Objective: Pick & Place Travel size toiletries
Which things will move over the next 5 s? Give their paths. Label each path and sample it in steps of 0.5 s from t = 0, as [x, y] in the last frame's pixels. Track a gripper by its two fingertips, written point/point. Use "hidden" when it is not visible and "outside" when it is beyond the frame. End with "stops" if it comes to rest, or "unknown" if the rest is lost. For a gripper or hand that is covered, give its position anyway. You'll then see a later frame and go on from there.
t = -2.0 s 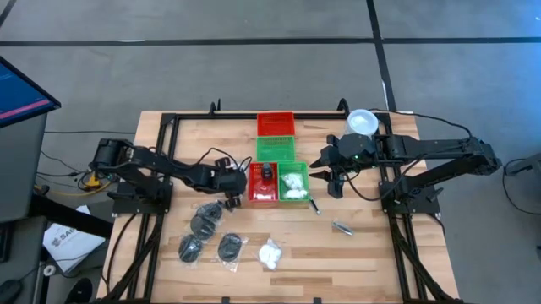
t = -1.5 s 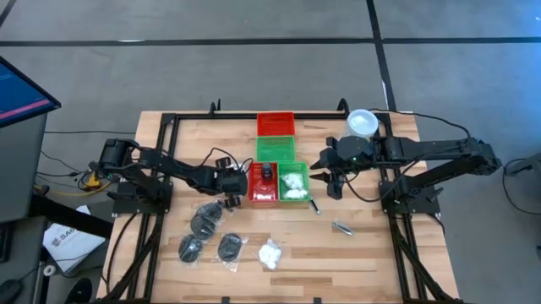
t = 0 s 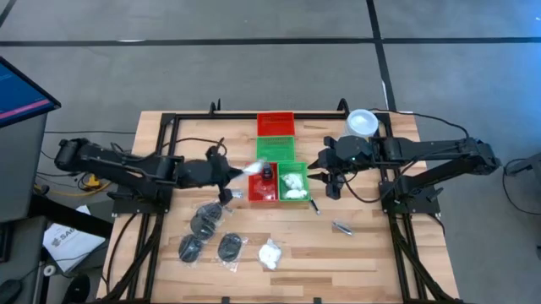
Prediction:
bag of white cotton balls: [252, 169] [267, 182] [274, 184] [281, 187] [285, 185] [289, 181] [293, 177] [293, 175] stops
robot's left gripper: [243, 172]/[243, 172] [258, 184]/[258, 184] [268, 190]/[268, 190] [270, 189]/[270, 189] [270, 189]/[270, 189] [270, 182]/[271, 185] stops
robot's right gripper: [307, 176]/[307, 169] [300, 180]/[300, 173] [294, 184]/[293, 177] [292, 188]/[291, 180] [292, 182]/[292, 182] [294, 179]/[294, 179] [301, 170]/[301, 170] [303, 164]/[303, 164] [302, 164]/[302, 164] [304, 164]/[304, 164] [301, 170]/[301, 170]

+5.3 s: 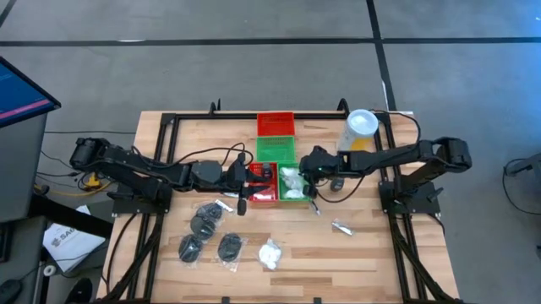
robot's right gripper: [298, 174]/[299, 172] [301, 183]/[303, 173] [310, 202]/[312, 193] [313, 210]/[316, 202] [314, 209]/[319, 201] [311, 208]/[317, 199] [311, 206]/[315, 200] [317, 204]/[317, 203] [319, 206]/[320, 204] [319, 204]/[320, 203] [314, 191]/[315, 189]

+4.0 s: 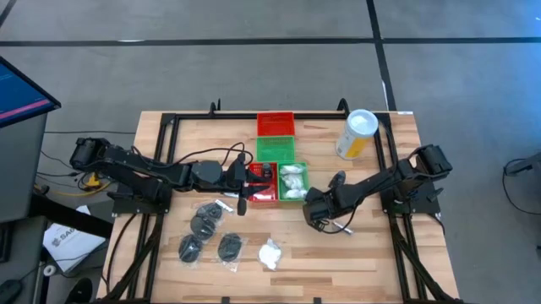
small silver nail clipper: hidden hidden hidden hidden [292, 141] [288, 141] [282, 142] [280, 141] [276, 155] stops
robot's right gripper: [319, 206]/[320, 204] [319, 204]/[320, 203] [314, 191]/[315, 189] [302, 169]/[303, 167] [295, 148]/[296, 147] [283, 144]/[284, 142] [281, 145]/[281, 144] [277, 144]/[279, 141] [275, 144]/[277, 141] [273, 158]/[275, 154] [282, 185]/[283, 180]

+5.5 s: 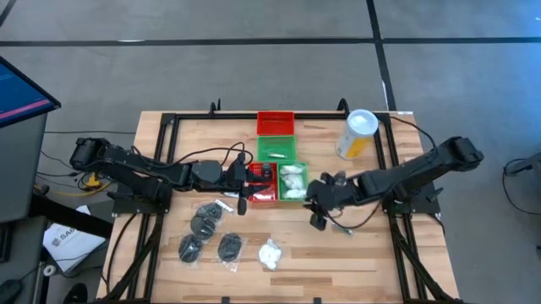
wrapped silver nail clipper: [342, 228] [342, 228] [342, 228] [342, 228] [342, 228] [342, 228] [342, 228] hidden [304, 198] [291, 178] [279, 166]
robot's left gripper: [270, 182]/[270, 186] [270, 181]/[270, 186] [270, 181]/[270, 186] [270, 182]/[270, 186] [270, 181]/[270, 185] [270, 181]/[270, 185] [270, 182]/[270, 186] [270, 181]/[270, 186] [271, 179]/[271, 183] [270, 163]/[272, 174] [270, 158]/[272, 170]
robot's right gripper: [304, 206]/[305, 201] [326, 220]/[328, 216] [339, 223]/[342, 219] [343, 228]/[348, 220] [341, 233]/[347, 225] [342, 233]/[347, 225] [345, 228]/[346, 226] [338, 226]/[338, 223] [313, 204]/[314, 201] [292, 180]/[292, 177] [279, 166]/[280, 163]

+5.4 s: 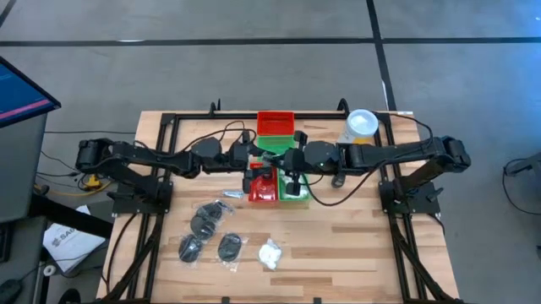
wrapped silver nail clipper: [270, 159] [269, 158] [271, 160] [274, 160] [272, 160] [270, 160] [270, 159] [270, 159] [271, 155] [270, 148] [267, 142]
robot's left gripper: [276, 155]/[277, 167] [279, 157]/[278, 165] [279, 159]/[278, 168] [272, 158]/[272, 166] [272, 156]/[272, 165] [272, 157]/[272, 164] [272, 161]/[272, 164] [272, 161]/[272, 163] [270, 155]/[270, 157] [270, 147]/[271, 149] [270, 143]/[270, 144]
robot's right gripper: [272, 163]/[272, 160] [273, 161]/[273, 158] [275, 164]/[275, 162] [277, 163]/[278, 160] [275, 168]/[275, 165] [274, 167]/[274, 164] [274, 167]/[274, 165] [276, 165]/[277, 158] [285, 162]/[286, 156] [290, 160]/[292, 154] [288, 170]/[290, 163]

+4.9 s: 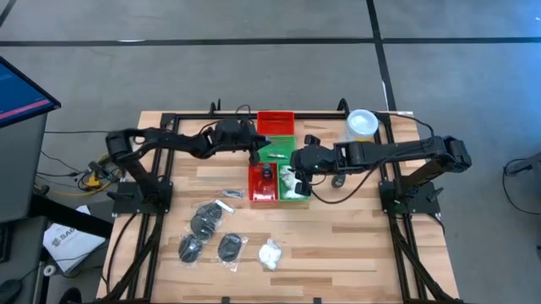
wrapped silver nail clipper: [266, 141] [268, 148] [267, 151] [268, 154] stops
robot's left gripper: [270, 142]/[270, 143] [270, 145]/[271, 146] [270, 143]/[271, 147] [269, 143]/[270, 147] [252, 161]/[253, 166] [238, 185]/[238, 190] [225, 190]/[226, 195] [225, 188]/[226, 197] [224, 190]/[225, 198] [224, 192]/[224, 194] [225, 190]/[226, 192]

